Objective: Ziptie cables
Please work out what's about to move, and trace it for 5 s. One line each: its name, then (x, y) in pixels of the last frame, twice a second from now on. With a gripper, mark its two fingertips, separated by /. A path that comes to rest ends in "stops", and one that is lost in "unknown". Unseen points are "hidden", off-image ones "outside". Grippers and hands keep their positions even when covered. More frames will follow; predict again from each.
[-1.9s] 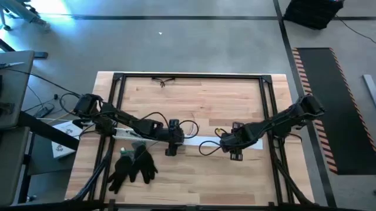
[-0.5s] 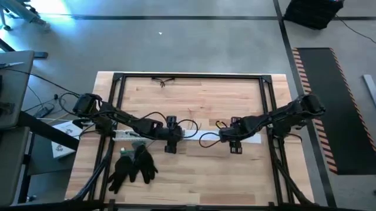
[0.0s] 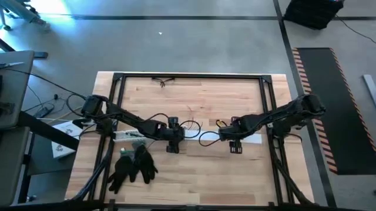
white duct cover: (223, 137) (224, 134) (224, 132) (224, 129) (223, 127) (226, 129) (227, 131) (226, 132) (226, 134) (235, 135) (234, 132)
left gripper: (179, 130)/(179, 139) (180, 128)/(180, 138) (179, 126)/(179, 137) (180, 126)/(182, 137) (181, 126)/(184, 137) (177, 128)/(182, 138) (175, 128)/(181, 136) (177, 127)/(179, 135) (177, 128)/(179, 135) (187, 127)/(187, 136) (184, 127)/(184, 135)
right gripper: (229, 132)/(229, 142) (231, 129)/(231, 139) (231, 127)/(231, 138) (231, 124)/(232, 134) (232, 121)/(233, 131) (235, 124)/(236, 135) (236, 126)/(236, 136) (236, 128)/(235, 139) (237, 130)/(235, 141) (244, 132)/(242, 142) (247, 131)/(244, 141)

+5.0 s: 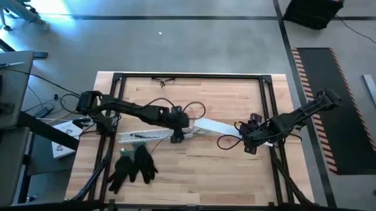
white slotted cable duct: (156, 135) (157, 134) (159, 131) (161, 128) stops
white duct cover: (234, 132) (232, 130) (228, 135) (222, 142) (220, 147) (220, 149) (220, 149) (223, 147) (227, 143) (232, 140) (234, 132)
bundle of thin colored wires: (172, 134) (173, 133) (174, 130) (176, 127) stops
left gripper: (184, 127)/(184, 135) (181, 126)/(181, 135) (181, 124)/(181, 134) (181, 123)/(181, 133) (182, 126)/(184, 135) (182, 128)/(185, 137) (181, 132)/(184, 141) (180, 135)/(183, 144) (180, 134)/(182, 144) (180, 134)/(182, 144) (186, 128)/(187, 136)
right gripper: (247, 131)/(244, 141) (246, 130)/(243, 140) (241, 133)/(240, 143) (235, 136)/(236, 147) (231, 141)/(232, 152) (230, 143)/(231, 154) (227, 141)/(228, 154) (225, 137)/(227, 153) (228, 134)/(229, 149) (231, 131)/(232, 145) (233, 124)/(234, 138)

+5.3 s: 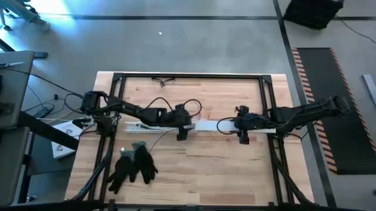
white duct cover: (236, 127) (234, 127) (232, 127) (230, 127) (229, 127) (228, 128) (230, 128) (231, 129) (231, 130) (230, 130) (228, 131)
left gripper: (192, 123)/(192, 130) (192, 123)/(192, 132) (190, 124)/(190, 133) (189, 125)/(189, 134) (187, 126)/(187, 134) stops
right gripper: (234, 120)/(235, 133) (234, 120)/(235, 133) (232, 120)/(232, 133) (228, 120)/(229, 133) (224, 121)/(226, 133) (223, 122)/(224, 134) (225, 122)/(226, 134) (227, 123)/(228, 134) (226, 123)/(227, 135) (225, 124)/(226, 135) (224, 125)/(224, 136)

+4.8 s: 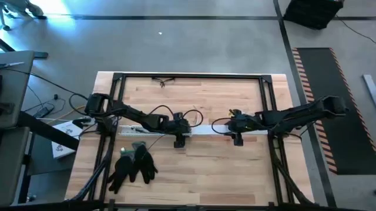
white duct cover: (229, 130) (226, 132) (226, 133) (227, 133) (227, 133) (225, 133) (223, 133) (221, 133) stops

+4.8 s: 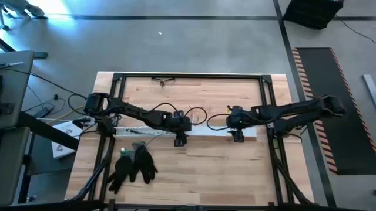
left gripper: (188, 127)/(188, 137) (188, 127)/(188, 136) (188, 128)/(188, 135) (188, 128)/(188, 135) (188, 128)/(188, 135) (188, 128)/(188, 135) (186, 128)/(186, 134) (183, 126)/(183, 133) (181, 126)/(181, 134) (177, 128)/(178, 135) (175, 129)/(176, 136)
right gripper: (227, 122)/(228, 132) (235, 124)/(237, 132) (244, 126)/(245, 131) (250, 127)/(252, 131) (250, 127)/(251, 131) (250, 127)/(251, 131) (250, 127)/(252, 130) (249, 126)/(251, 129) (243, 124)/(245, 129) (232, 123)/(233, 132) (219, 124)/(220, 135)

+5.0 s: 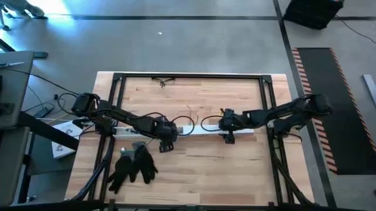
white slotted cable duct: (150, 132) (150, 131) (150, 131) (150, 131) (150, 131) (150, 133) (150, 135) (151, 134) (154, 132) (156, 130) (157, 127)
white duct cover: (217, 130) (218, 131) (222, 131) (222, 131) (222, 130) (222, 130) (222, 130) (224, 130) stops

